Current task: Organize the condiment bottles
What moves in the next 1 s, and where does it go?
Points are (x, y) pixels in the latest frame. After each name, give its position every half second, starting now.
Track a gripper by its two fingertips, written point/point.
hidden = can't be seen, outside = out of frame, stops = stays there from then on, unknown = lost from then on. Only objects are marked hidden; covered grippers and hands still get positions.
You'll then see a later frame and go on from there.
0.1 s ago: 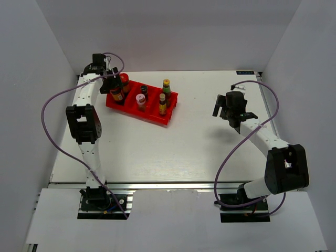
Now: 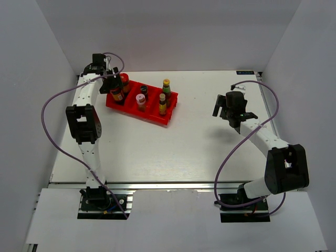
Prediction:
robot's left gripper: (110, 92)/(123, 87) (105, 85)/(120, 80) (80, 122)/(92, 107)

